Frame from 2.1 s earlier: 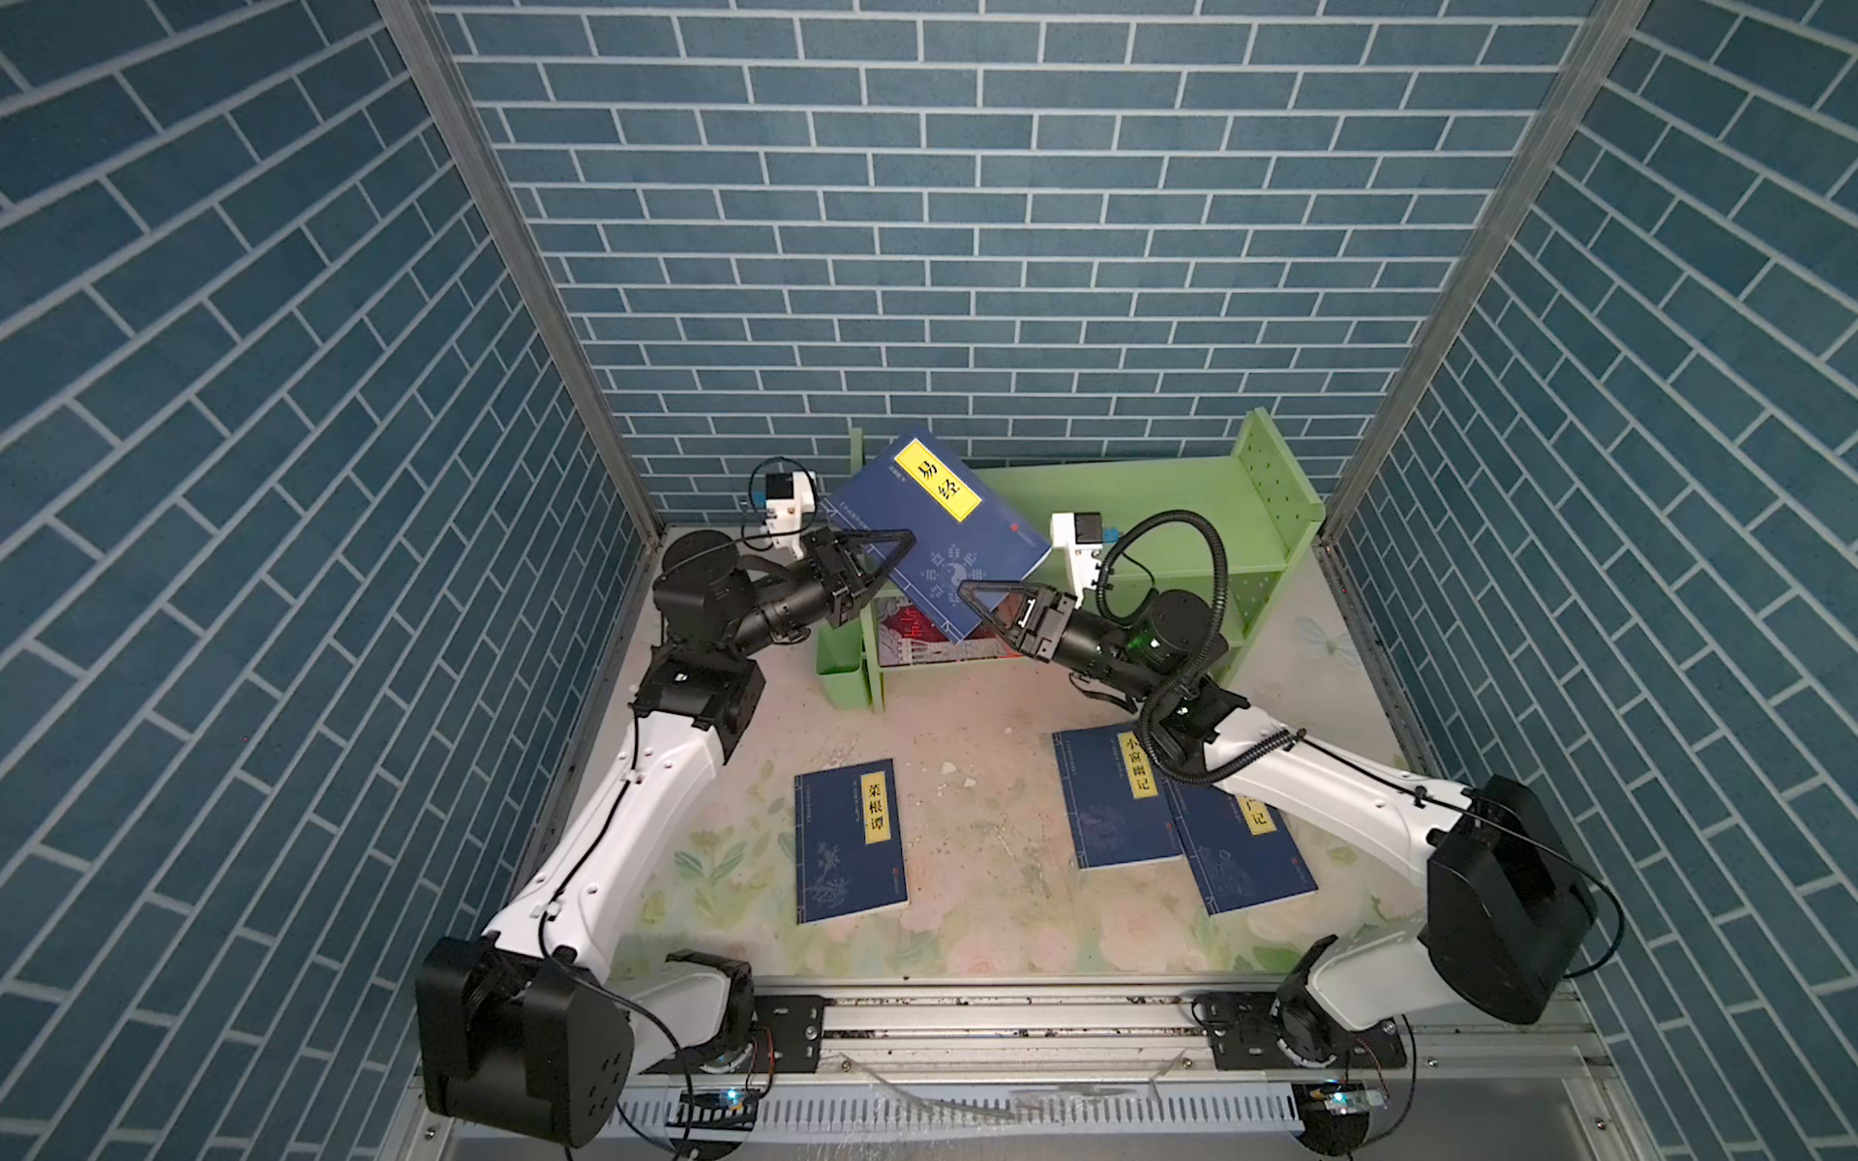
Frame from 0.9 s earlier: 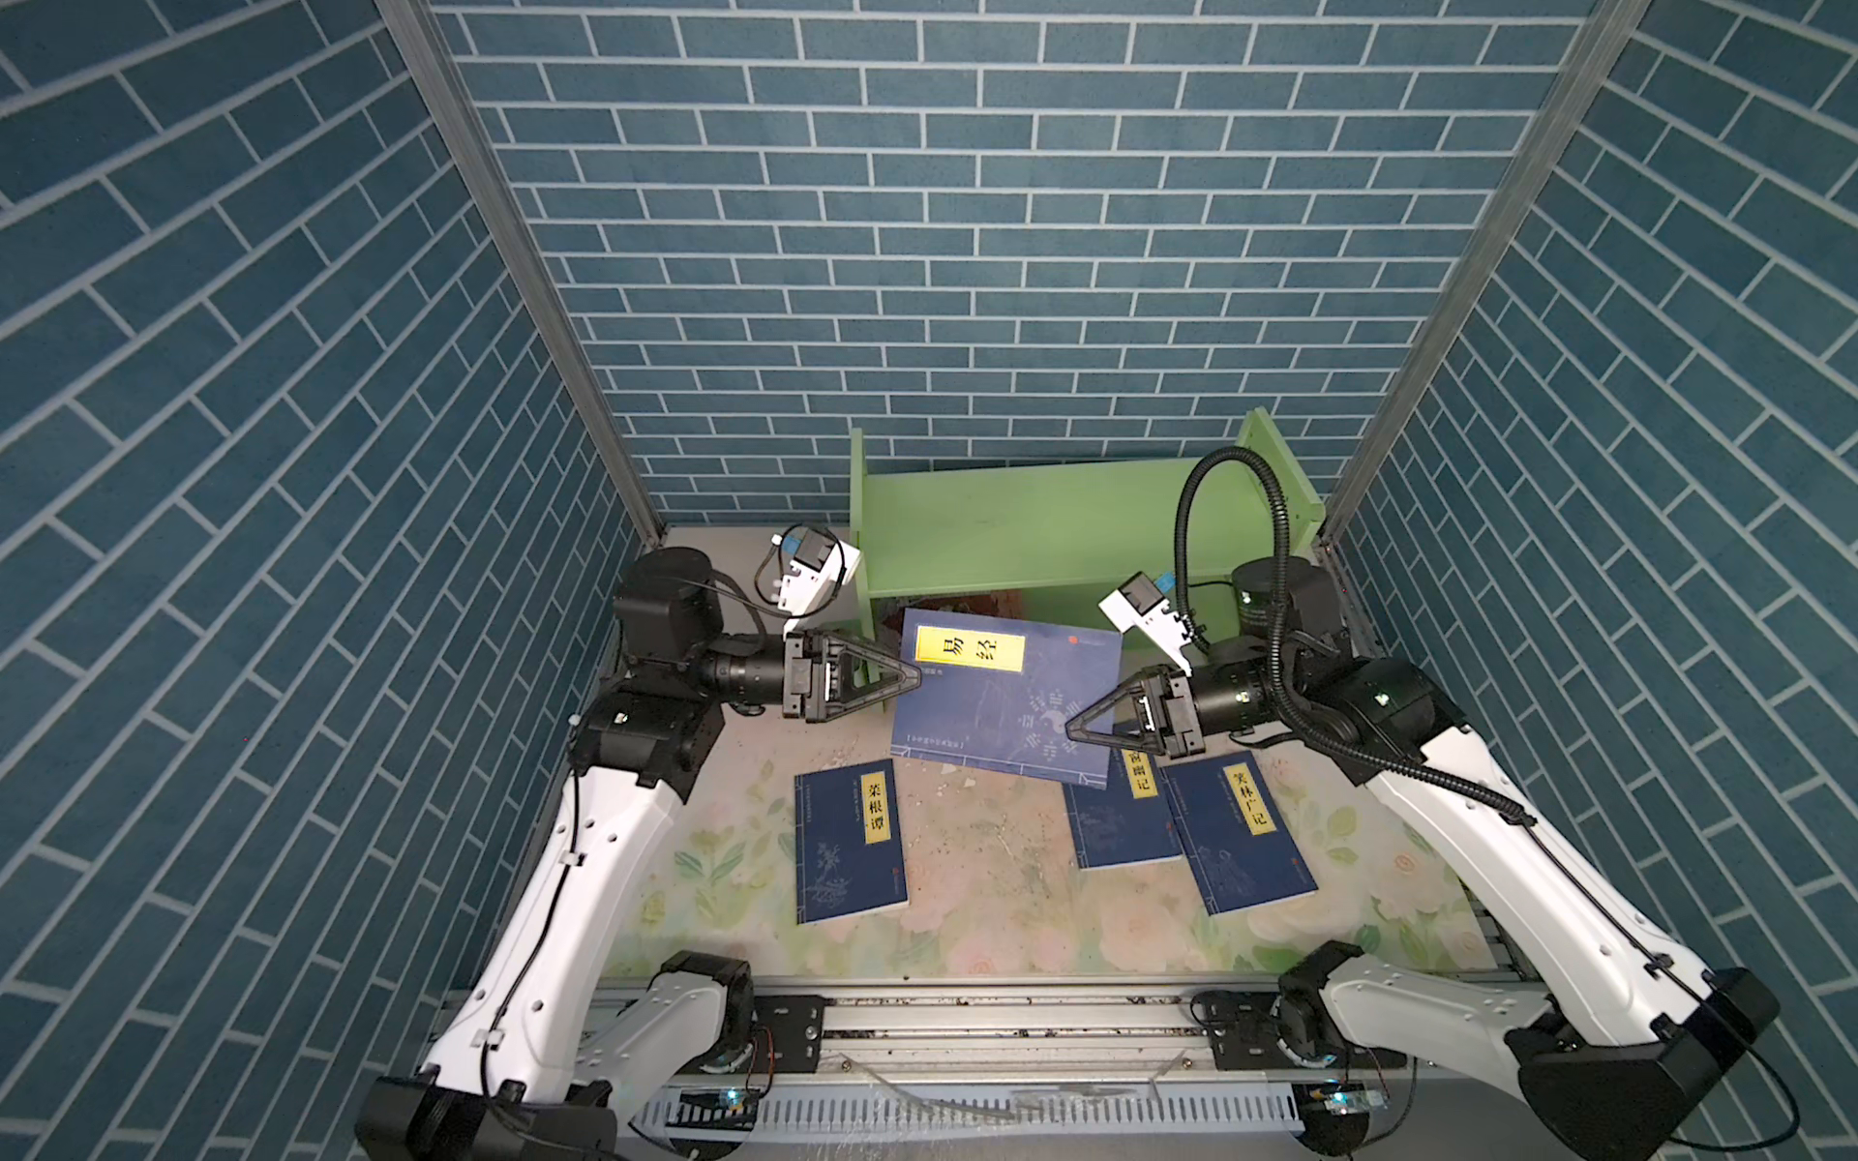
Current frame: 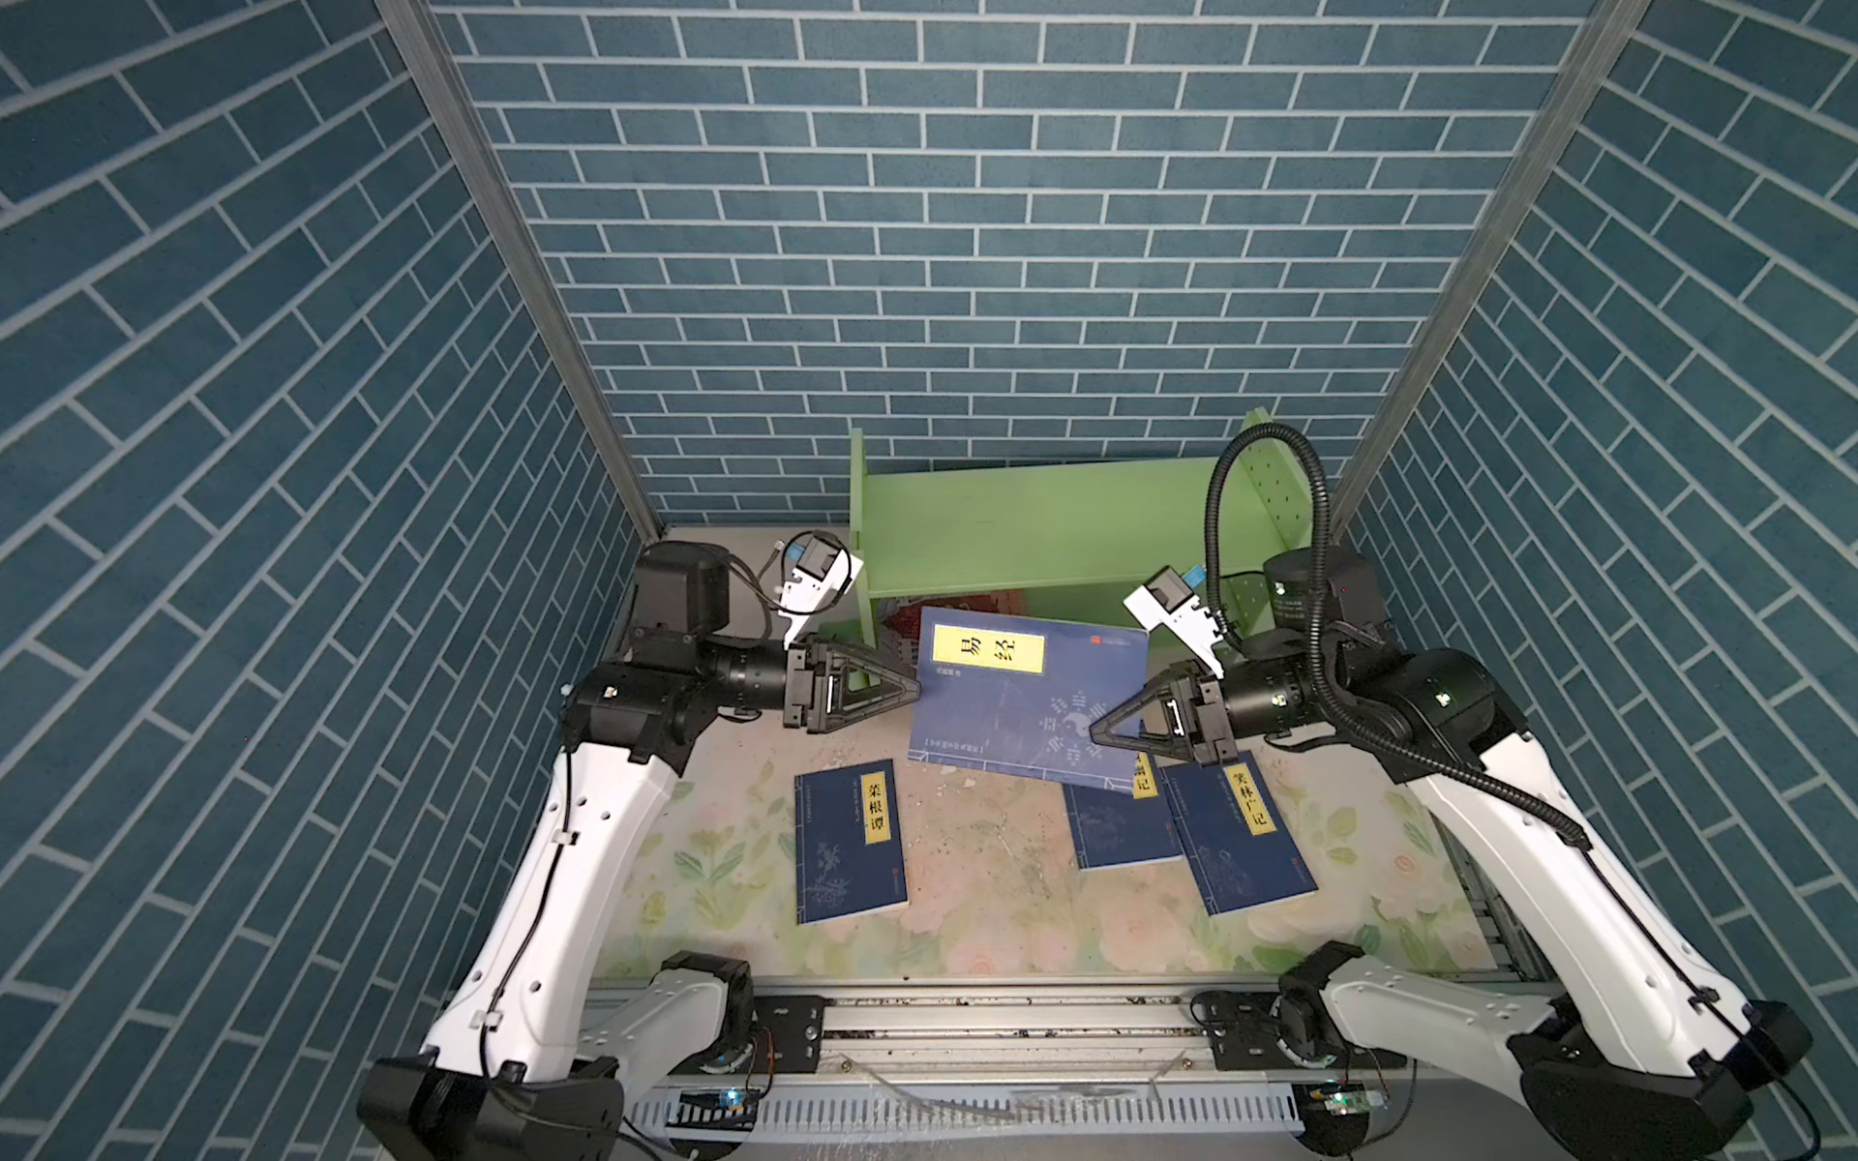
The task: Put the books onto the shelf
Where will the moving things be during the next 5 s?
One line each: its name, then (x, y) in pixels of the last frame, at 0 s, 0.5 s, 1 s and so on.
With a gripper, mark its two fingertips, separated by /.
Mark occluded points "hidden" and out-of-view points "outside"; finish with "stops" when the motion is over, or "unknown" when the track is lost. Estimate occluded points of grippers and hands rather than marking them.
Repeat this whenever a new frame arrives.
blue book with two-character yellow label: (1028, 697) (1039, 700) (1018, 674) (1006, 634) (1006, 580) (999, 548) (983, 536) (968, 523) stops
robot's left gripper: (916, 675)/(917, 689) (918, 684)/(917, 695) (940, 681)/(939, 684) (944, 641)/(945, 641) (939, 607)/(941, 607) (828, 547)/(848, 539) (832, 527)/(850, 521) (834, 510)/(849, 500) (836, 512)/(850, 503) stops
robot's right gripper: (1093, 732)/(1093, 730) (1105, 731)/(1106, 728) (1078, 706)/(1078, 704) (1074, 664)/(1077, 659) (1064, 623)/(1064, 623) (1072, 539)/(1073, 541) (1045, 534)/(1047, 537) (1015, 540)/(1017, 543) (1013, 533)/(1033, 553) (1031, 528)/(1065, 542) (1024, 522)/(1055, 532)

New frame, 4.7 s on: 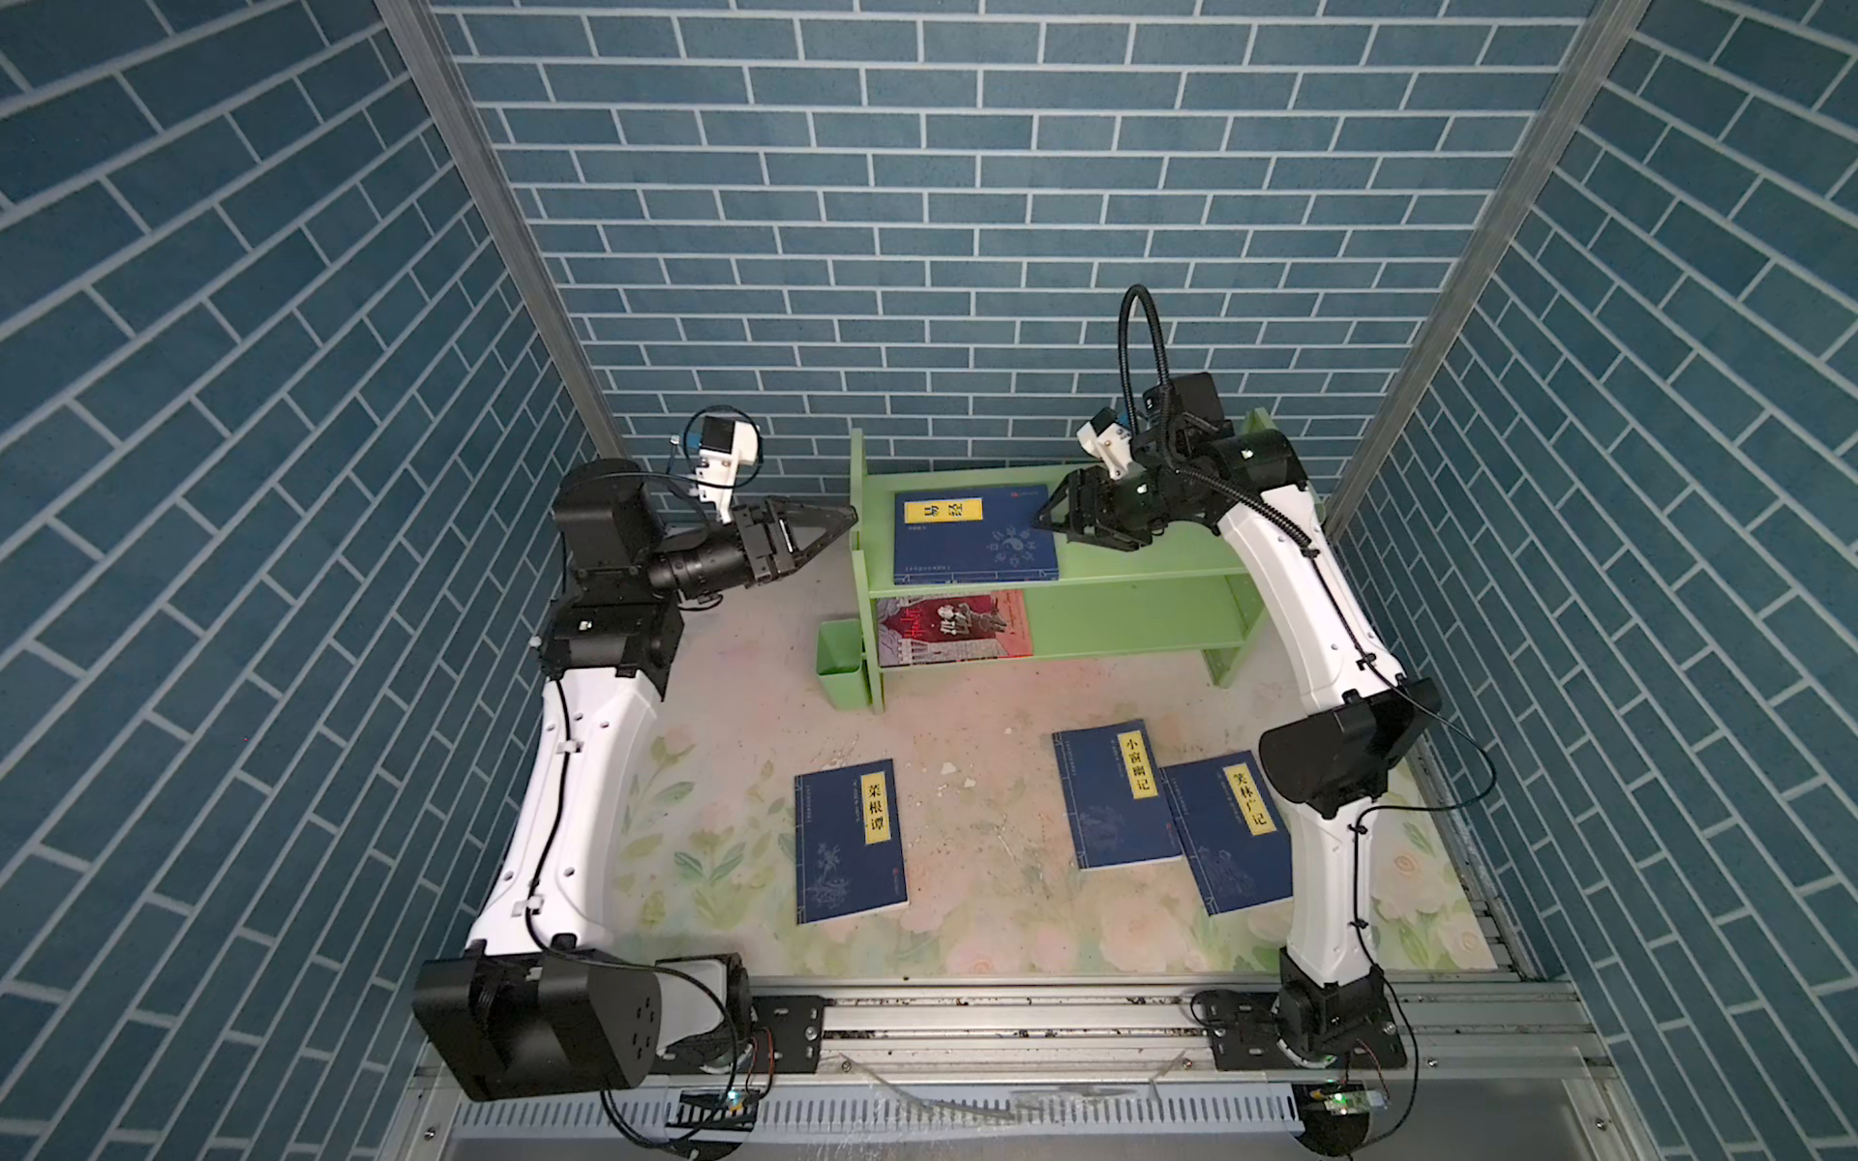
blue book with three-character yellow label: (848, 839) (848, 839) (848, 839) (848, 839) (848, 839) (848, 839) (848, 839) (848, 839) (848, 839) (863, 839) (898, 838)
robot's left gripper: (838, 523)/(852, 513) (839, 529)/(853, 518) (839, 532)/(853, 522) (839, 532)/(853, 522) (828, 558)/(848, 543) (783, 735)/(812, 701) (792, 784)/(822, 750) (778, 793)/(815, 765) (778, 822)/(817, 797) (807, 842)/(852, 826) (859, 846)/(902, 833)
robot's right gripper: (1034, 522)/(1067, 534) (1012, 528)/(1043, 538) (999, 524)/(1028, 533) (993, 523)/(1021, 533) (998, 516)/(1032, 526) (1109, 550)/(1153, 554) (1049, 804)/(1084, 799) (970, 822)/(1004, 820) (939, 833)/(972, 832) stops

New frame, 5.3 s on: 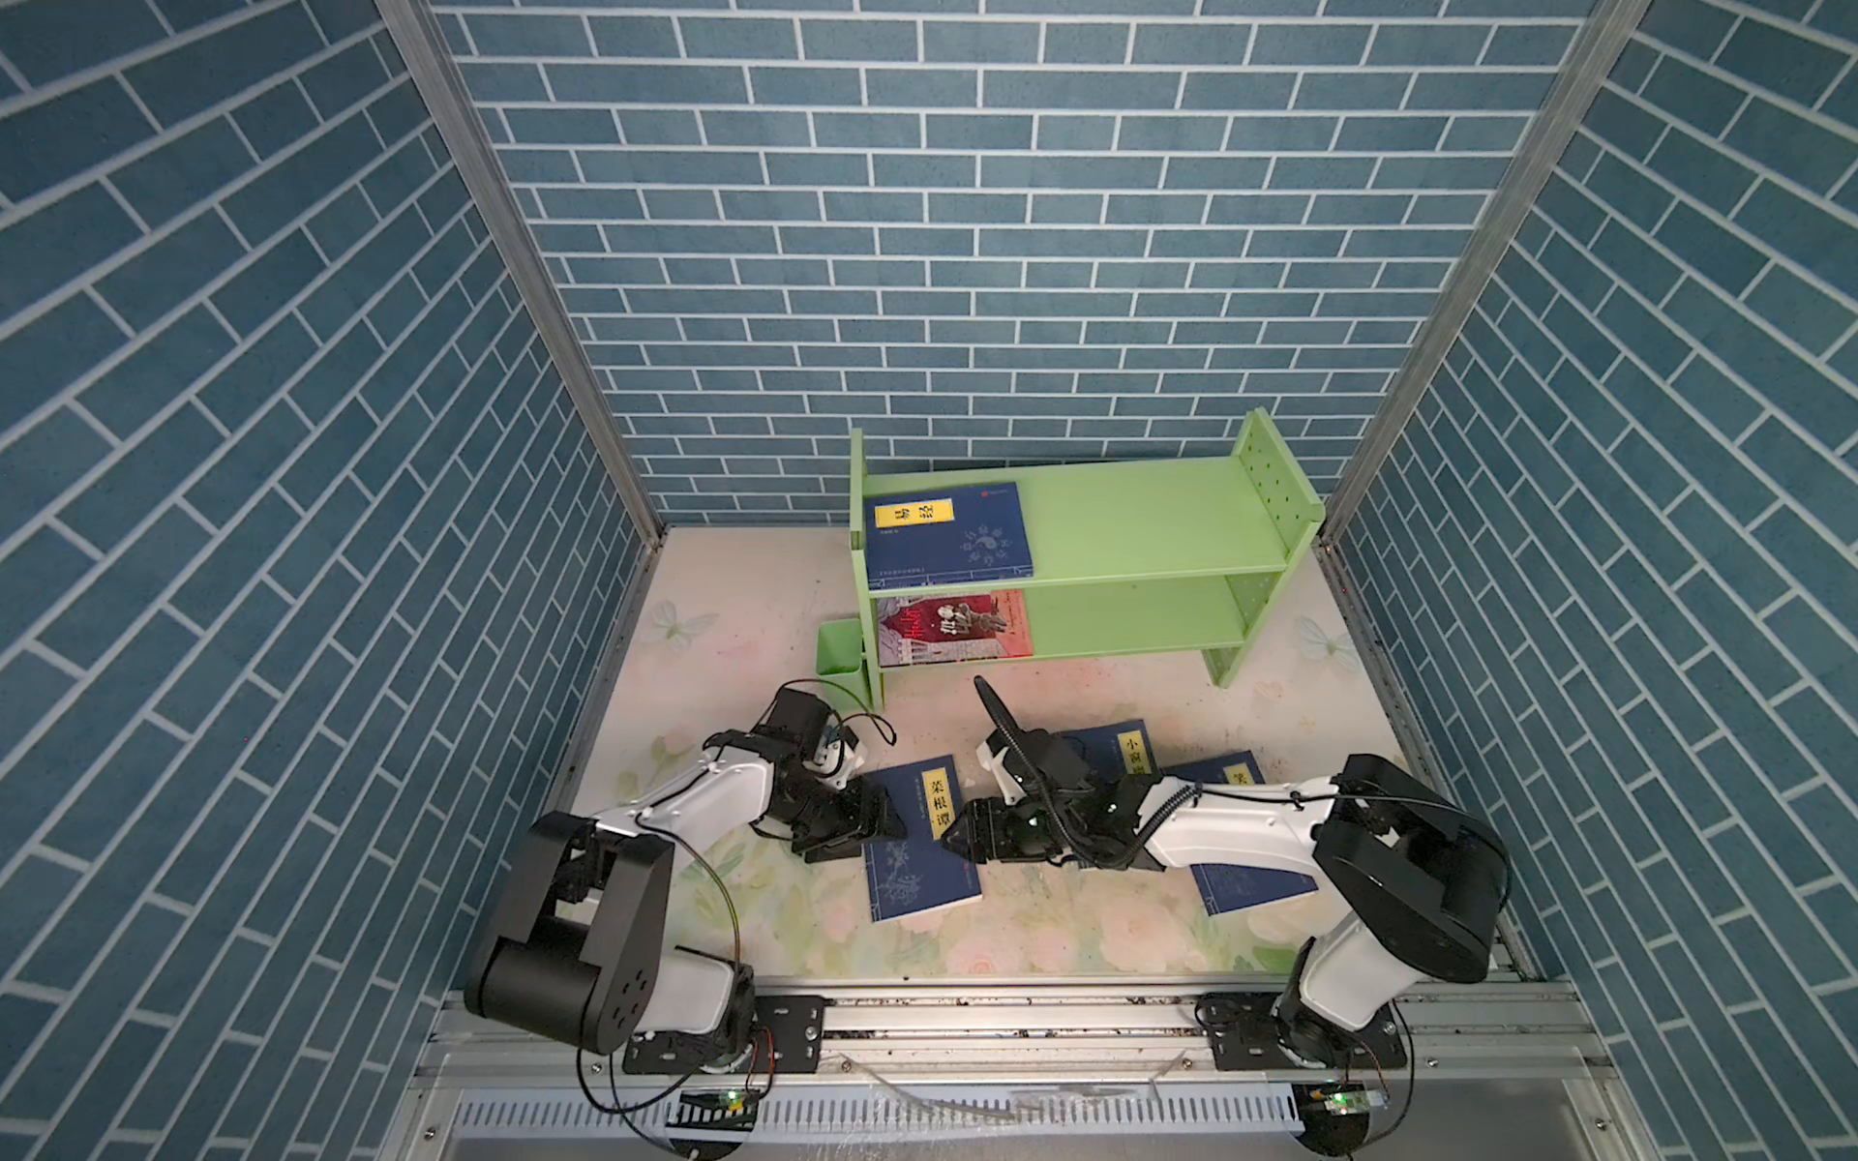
blue book with three-character yellow label: (917, 836) (913, 836) (908, 834) (911, 826) (924, 808) (950, 797) (952, 776) (969, 761) (966, 758) (950, 744) (938, 666)
robot's left gripper: (863, 851)/(906, 835) (863, 848)/(904, 833) (864, 847)/(905, 831) (865, 828)/(907, 813) (824, 771)/(858, 750) (860, 762)/(877, 744) (897, 768)/(909, 761) (895, 774)/(907, 773) (900, 752)/(913, 751) (921, 729)/(926, 727) (923, 672)/(925, 672)
robot's right gripper: (943, 842)/(980, 843) (936, 848)/(964, 849) (928, 844)/(945, 845) (936, 846)/(939, 847) (951, 833)/(953, 833) (989, 810)/(992, 809) (988, 793)/(990, 792) (1007, 782)/(1009, 781) (1013, 778)/(1015, 777) (996, 761)/(998, 760) (1014, 707)/(1040, 702)

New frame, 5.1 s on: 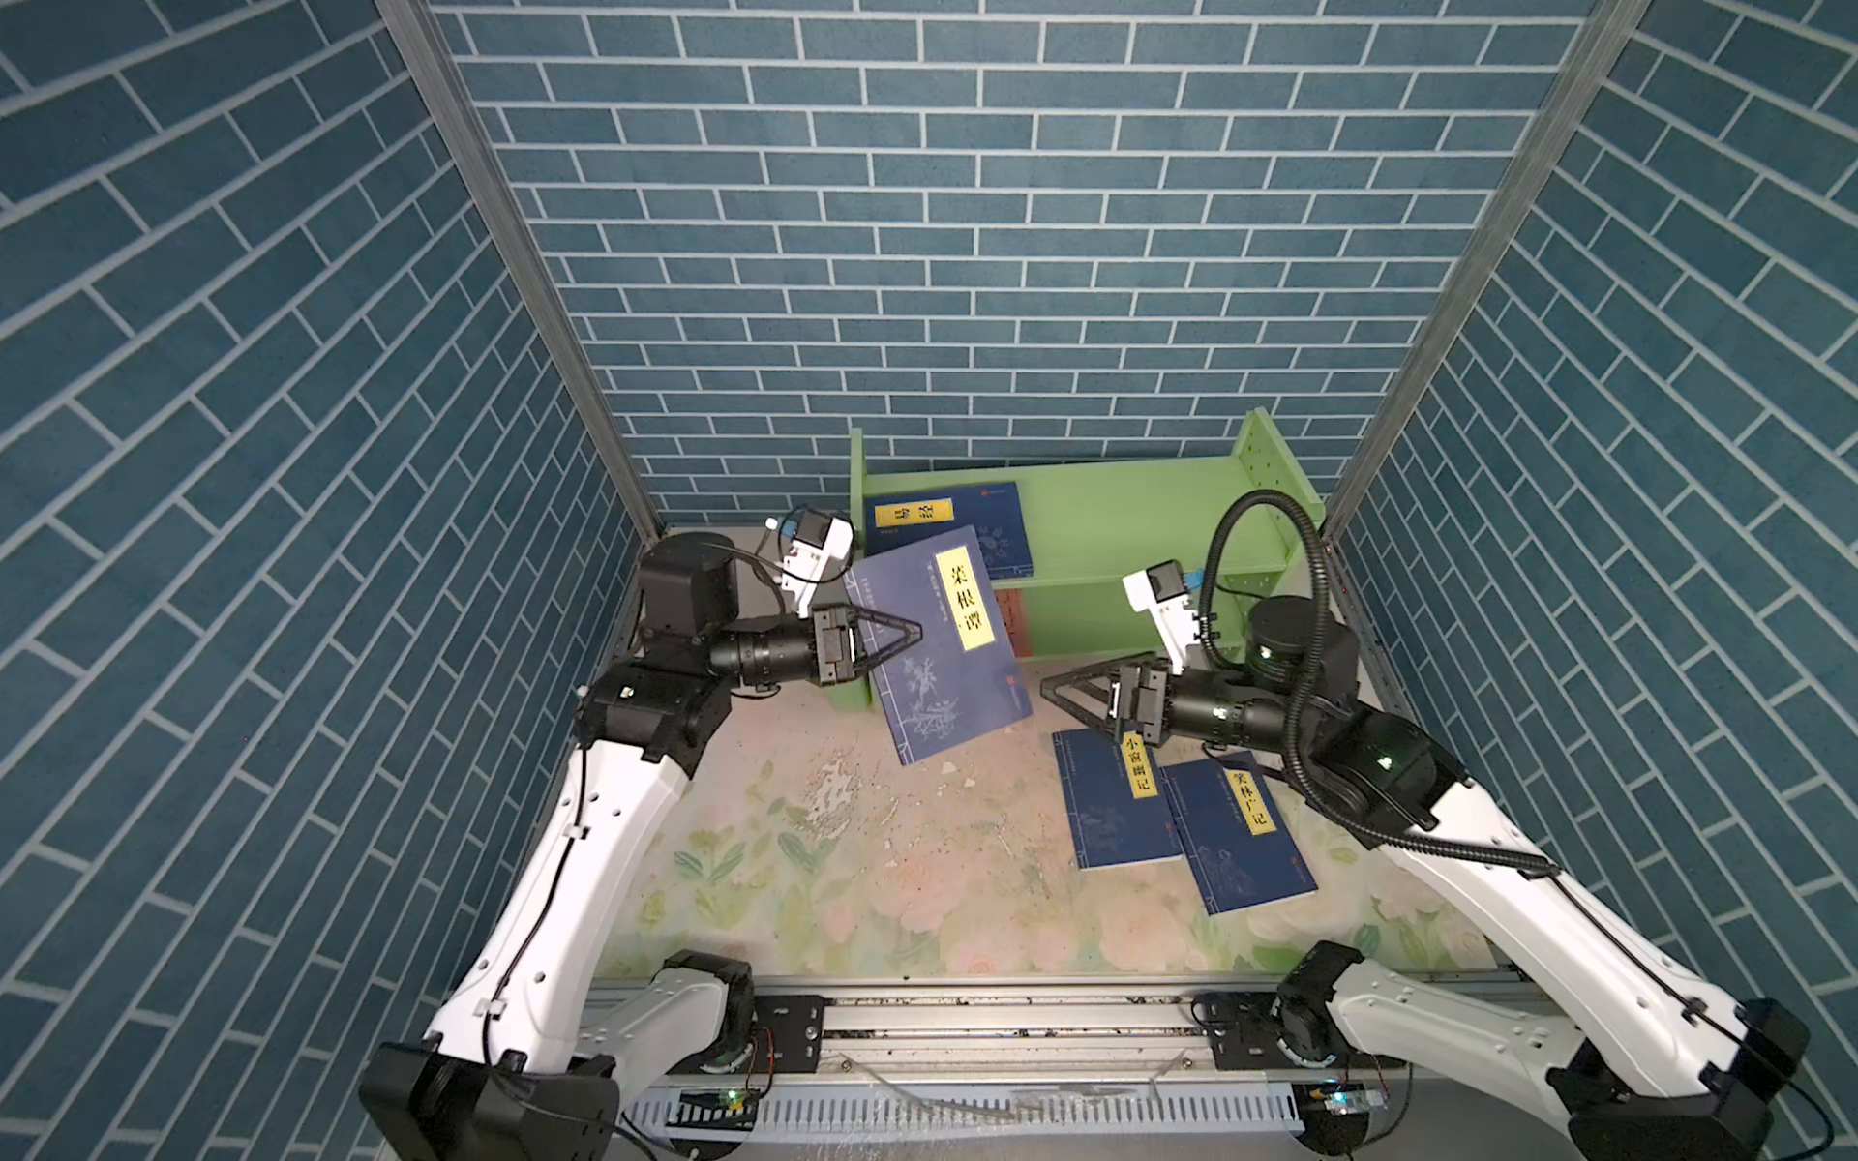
blue book with three-character yellow label: (935, 641) (931, 562) (936, 535) (939, 556) (979, 628) (1013, 693) (1002, 682) (1002, 643) (1001, 609) (1007, 574) (1009, 524)
robot's left gripper: (917, 631)/(920, 631) (912, 516)/(914, 514) (914, 518)/(916, 515) (907, 547)/(910, 541) (910, 633)/(918, 637) (929, 673)/(929, 680) (940, 681)/(940, 681) (942, 634)/(943, 635) (943, 615)/(944, 615) (915, 593)/(922, 592) (825, 552)/(838, 550)
robot's right gripper: (1044, 686)/(1070, 678) (1018, 632)/(1030, 633) (985, 602)/(986, 604) (957, 590)/(957, 590) (1040, 655)/(1041, 653) (1069, 725)/(1070, 723) (1055, 710)/(1055, 705) (1076, 672)/(1077, 667) (1067, 643)/(1066, 642) (1059, 617)/(1058, 617) (1070, 540)/(1069, 542)

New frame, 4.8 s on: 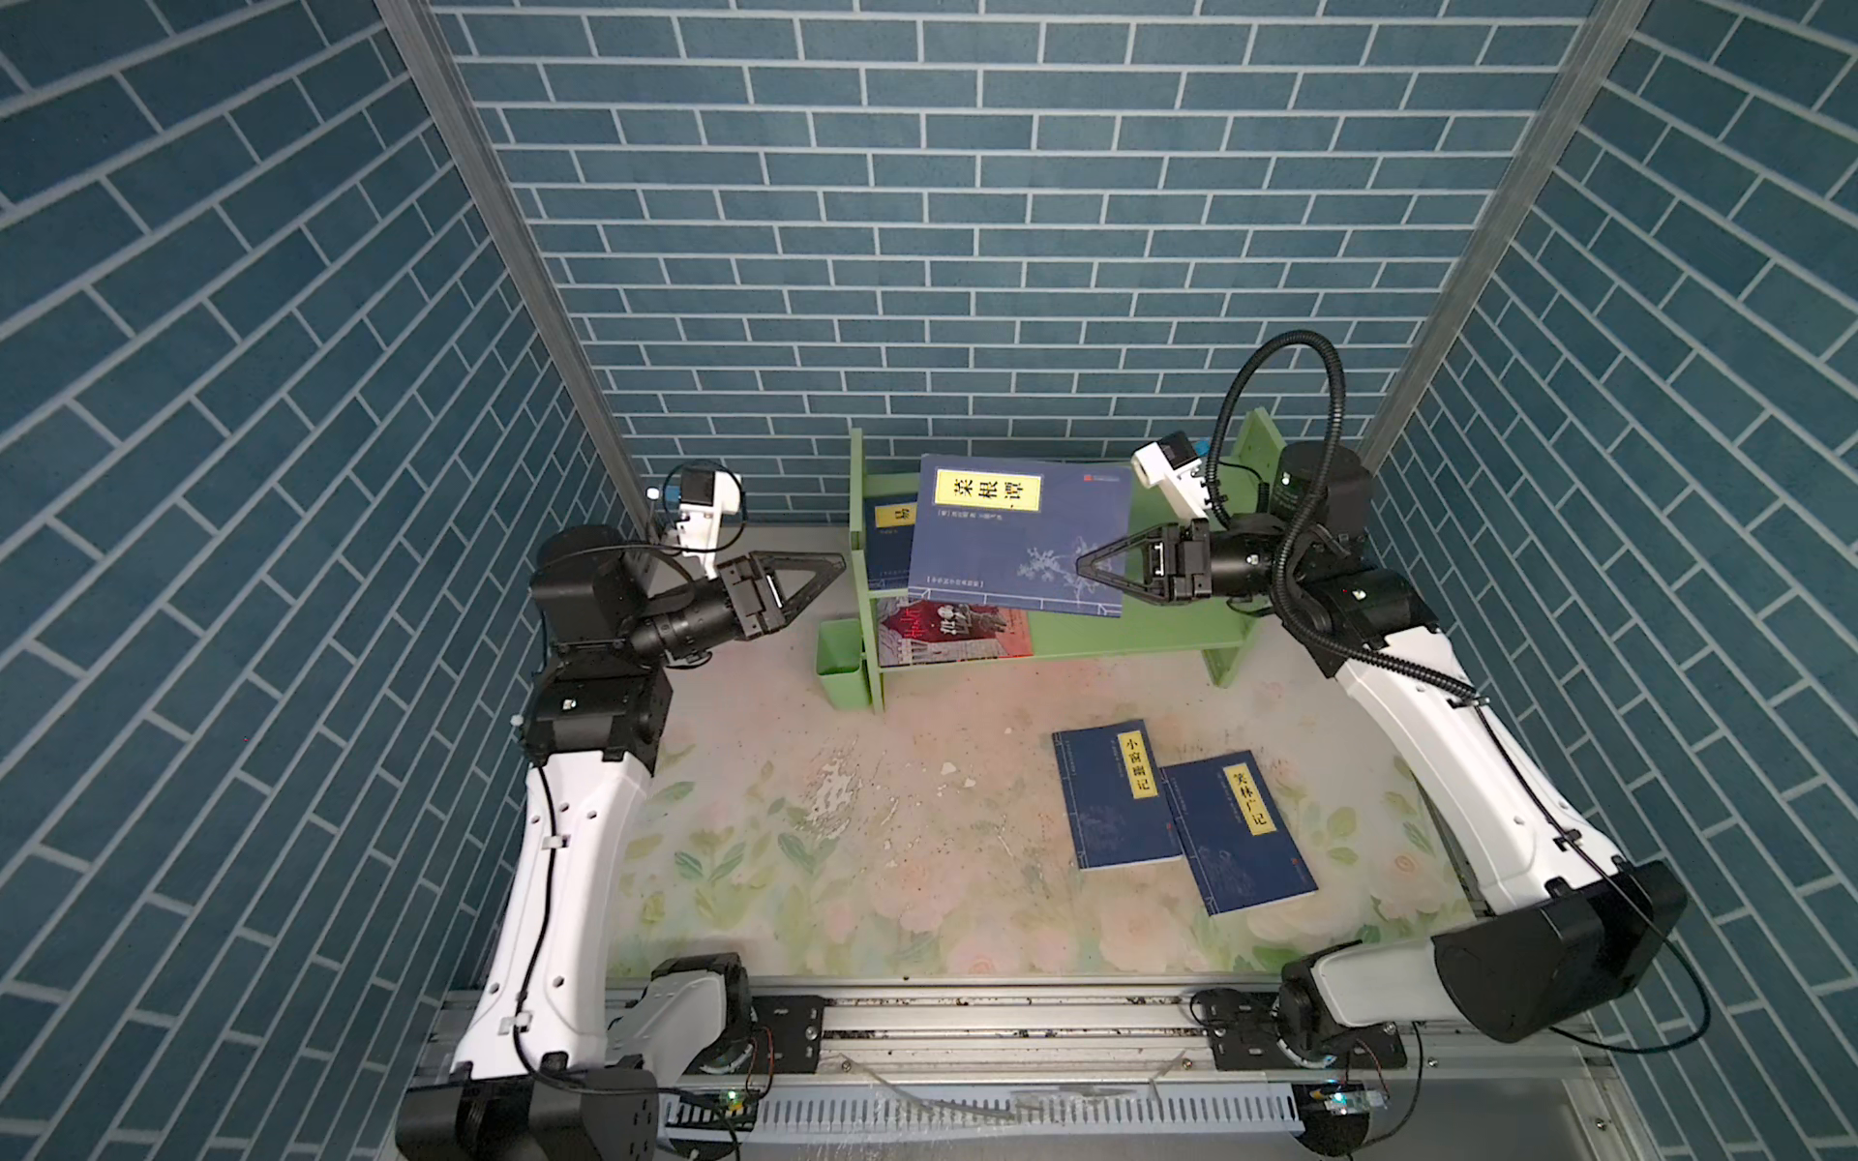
blue book with three-character yellow label: (1019, 534) (995, 508) (964, 516) (959, 527) (964, 531) (964, 531) (964, 531) (964, 531) (963, 531) stops
robot's left gripper: (830, 565)/(842, 561) (824, 544)/(837, 542) (827, 530)/(839, 529) (829, 525)/(839, 524) (830, 529)/(840, 528) (832, 533)/(841, 532) (830, 554)/(845, 553) (816, 588)/(844, 597) (808, 599)/(841, 613) (816, 606)/(852, 625) (841, 608)/(878, 633)
robot's right gripper: (1079, 566)/(1078, 567) (1047, 524)/(1048, 527) (1007, 528)/(1009, 531) (1004, 535)/(1009, 543) (999, 520)/(1018, 544) (1010, 513)/(1040, 534) (1035, 521)/(1072, 535) (1023, 520)/(1057, 534) (1013, 517)/(1045, 530) (1002, 520)/(1033, 532) (995, 517)/(1026, 529)

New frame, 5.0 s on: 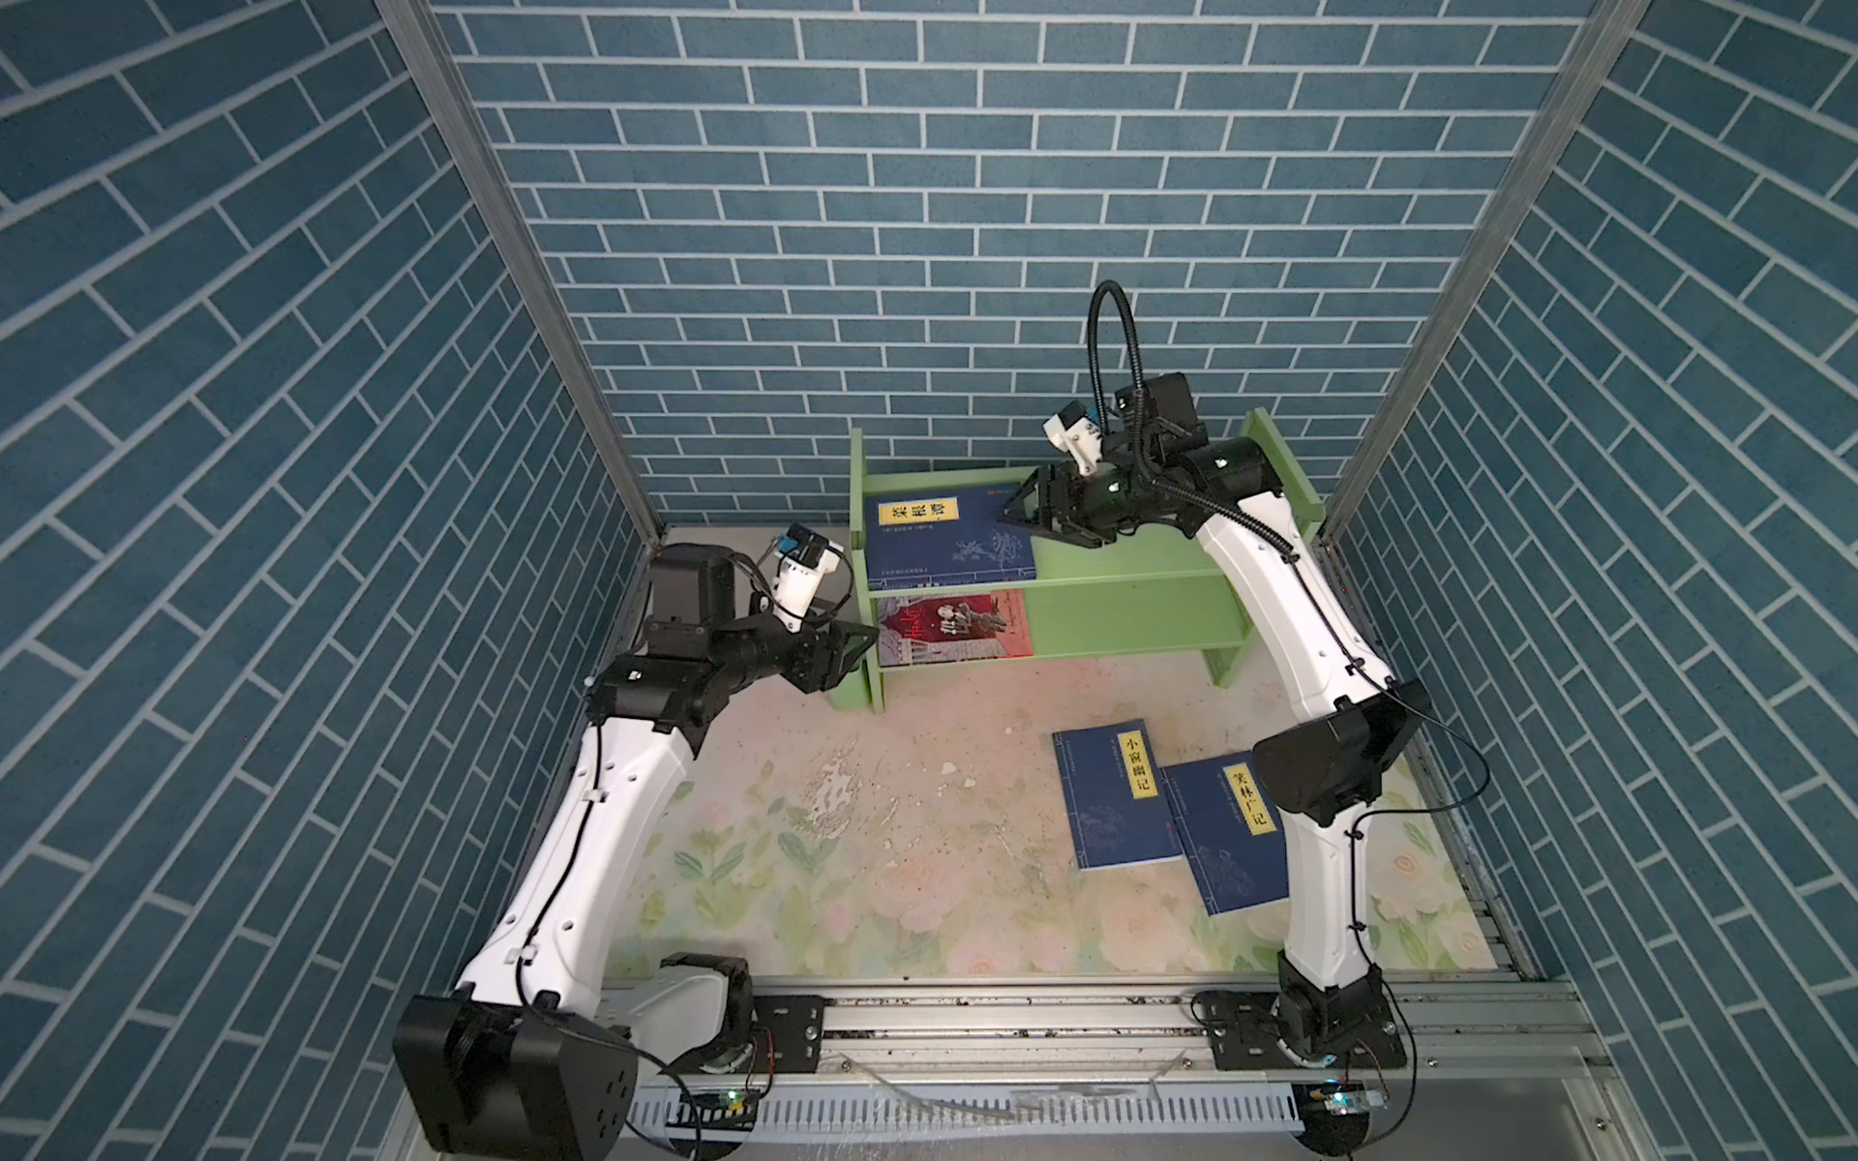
robot's left gripper: (839, 609)/(876, 633) (840, 590)/(879, 613) (843, 586)/(882, 607) (844, 580)/(884, 601) (842, 575)/(882, 595) (842, 572)/(883, 592) (841, 572)/(881, 591) (836, 565)/(877, 584) (834, 578)/(877, 597) stops
robot's right gripper: (995, 517)/(1026, 529) (1027, 519)/(1065, 523) (1048, 579)/(1092, 567) (1033, 585)/(1078, 570) (1023, 579)/(1069, 563) (1020, 583)/(1065, 565) (1019, 579)/(1065, 560) (1018, 578)/(1064, 559) (1013, 575)/(1060, 556) (997, 560)/(1043, 542) (984, 561)/(1029, 544)

